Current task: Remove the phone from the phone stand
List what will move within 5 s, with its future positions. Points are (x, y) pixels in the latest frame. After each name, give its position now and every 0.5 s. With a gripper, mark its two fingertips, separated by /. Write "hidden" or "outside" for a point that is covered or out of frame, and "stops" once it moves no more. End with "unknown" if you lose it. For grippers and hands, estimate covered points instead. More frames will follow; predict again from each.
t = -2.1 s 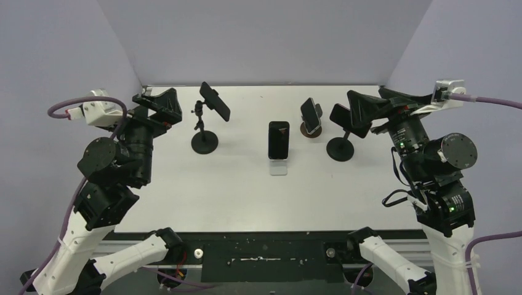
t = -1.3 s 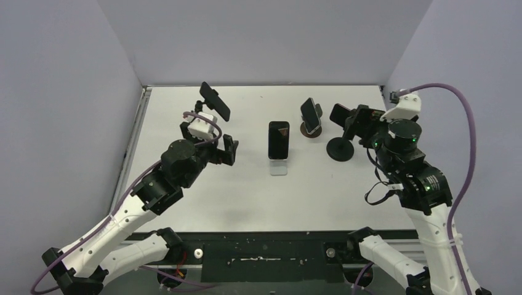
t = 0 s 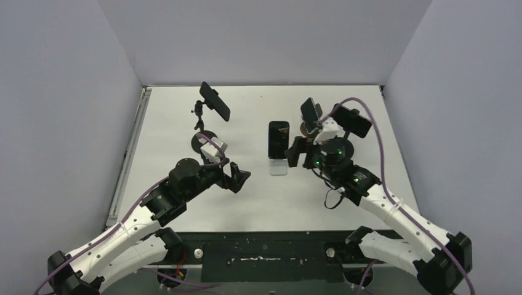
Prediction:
black phone with glossy screen: (279, 140) (279, 140) (279, 140) (279, 140) (279, 140) (279, 140) (279, 142) (278, 146) (276, 151) (274, 155) (267, 157)
robot's left gripper: (231, 160)/(250, 172) (221, 153)/(242, 163) (221, 153)/(243, 163) (222, 153)/(243, 164) (222, 153)/(243, 164) (222, 153)/(243, 164) (222, 153)/(243, 164) (221, 153)/(243, 164) (221, 155)/(241, 164) (245, 169)/(260, 181) (248, 170)/(261, 182)
robot's right gripper: (288, 152)/(310, 149) (273, 142)/(298, 142) (271, 140)/(294, 138) (269, 142)/(292, 139) (268, 142)/(290, 140) (270, 142)/(288, 140) (271, 142)/(289, 140) (271, 137)/(290, 135) (267, 149)/(286, 145) (264, 158)/(281, 156) (258, 160)/(274, 159)

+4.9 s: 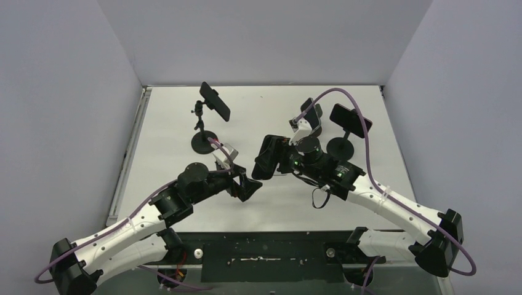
black phone with glossy screen: (268, 157) (264, 158) (262, 159) (262, 158) (260, 157) (246, 159) (241, 176) (236, 181) (238, 178) (240, 173) (239, 173)
robot's left gripper: (248, 170)/(262, 182) (250, 171)/(260, 181) (255, 170)/(259, 173) (257, 171)/(258, 172) (257, 170)/(258, 171) (244, 174)/(245, 174) (240, 195)/(241, 195) (237, 190)/(238, 190) (240, 185)/(241, 184) (240, 182)/(241, 182) (236, 185)/(239, 183)
robot's right gripper: (259, 159)/(275, 158) (254, 163)/(269, 161) (253, 161)/(268, 160) (250, 160)/(268, 159) (248, 157)/(267, 157) (257, 156)/(275, 153) (277, 162)/(296, 160) (275, 166)/(296, 163) (276, 170)/(297, 167) stops

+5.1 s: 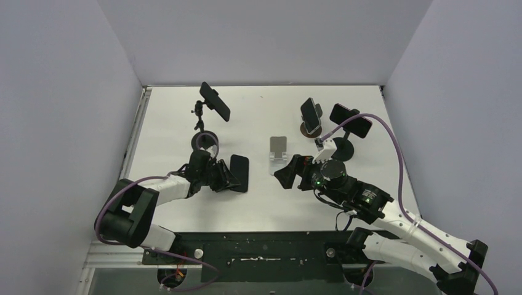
robot's left gripper: (235, 185)/(239, 183) (232, 185)/(238, 182) (229, 184)/(235, 181) (224, 185)/(231, 181) (195, 155)/(216, 149) (204, 155)/(224, 156) stops
robot's right gripper: (276, 173)/(297, 171) (276, 173)/(297, 171) (277, 173)/(297, 171) (277, 173)/(298, 171) (287, 170)/(312, 167) (285, 151)/(308, 149) (271, 152)/(294, 150) (271, 152)/(294, 150) (267, 152)/(289, 149) stops

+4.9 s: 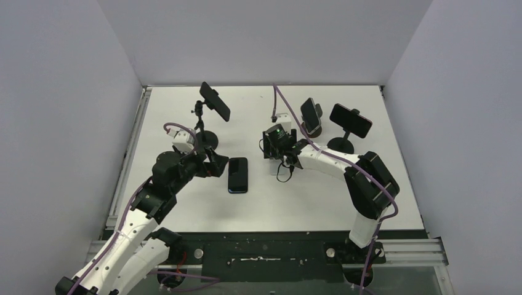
silver folding phone stand: (278, 156) (277, 142) (272, 117) stops
robot's left gripper: (207, 155)/(227, 157) (207, 155)/(228, 157) (208, 155)/(228, 158) (209, 155)/(229, 159) (209, 155)/(229, 159) (205, 155)/(226, 157) (190, 153)/(211, 146) (197, 141)/(217, 138) (206, 121)/(225, 115) (200, 111)/(216, 102) (196, 100)/(210, 93)
robot's right gripper: (271, 151)/(285, 149) (271, 134)/(286, 134) (270, 107)/(284, 111) (269, 110)/(282, 115) (265, 110)/(284, 117) (266, 106)/(287, 113) (275, 140)/(300, 142) (284, 167)/(306, 168) (289, 168)/(310, 168) stops

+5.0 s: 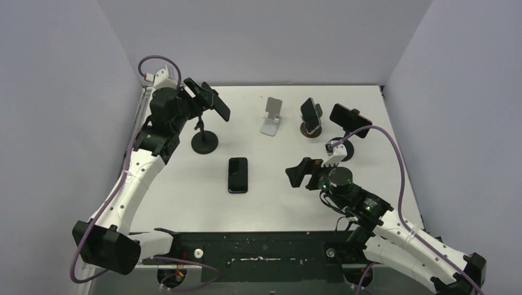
black jointed clamp stand with round base: (204, 127) (204, 127) (204, 127) (204, 127) (204, 130) (209, 133) (222, 138) (253, 136) (273, 156) (279, 168) (280, 167)
black phone with matte dark face: (215, 101) (215, 101) (215, 101) (215, 101) (212, 105) (214, 109) (226, 114) (247, 113) (271, 138) (281, 152) (283, 155)
robot's left gripper: (196, 100)/(210, 93) (198, 93)/(208, 88) (205, 93)/(211, 90) (207, 94)/(209, 93) (205, 94)/(205, 93) (208, 100)/(208, 99) (219, 103)/(219, 103) (239, 101)/(239, 101) (273, 130)/(273, 130) (280, 141)/(280, 141) (281, 141)/(282, 142)
robot's right gripper: (288, 170)/(308, 168) (291, 168)/(311, 167) (291, 168)/(312, 167) (293, 168)/(314, 167) (297, 168)/(317, 168) (301, 166)/(322, 165) (308, 157)/(332, 156) (310, 154)/(335, 149) (308, 161)/(331, 152) stops

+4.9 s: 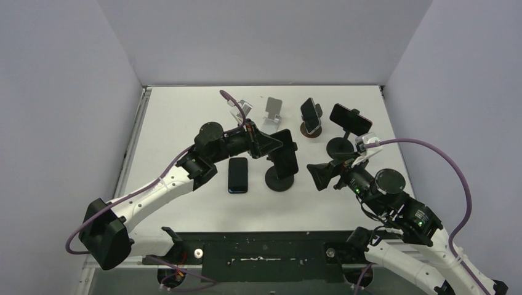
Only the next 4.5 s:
robot's right gripper: (309, 164)/(332, 153) (308, 165)/(331, 155) (304, 167)/(327, 156) (296, 166)/(318, 157) (285, 169)/(307, 160) (273, 173)/(295, 161) (272, 170)/(296, 158) (268, 162)/(292, 151) (268, 168)/(292, 156) (267, 167)/(288, 157)

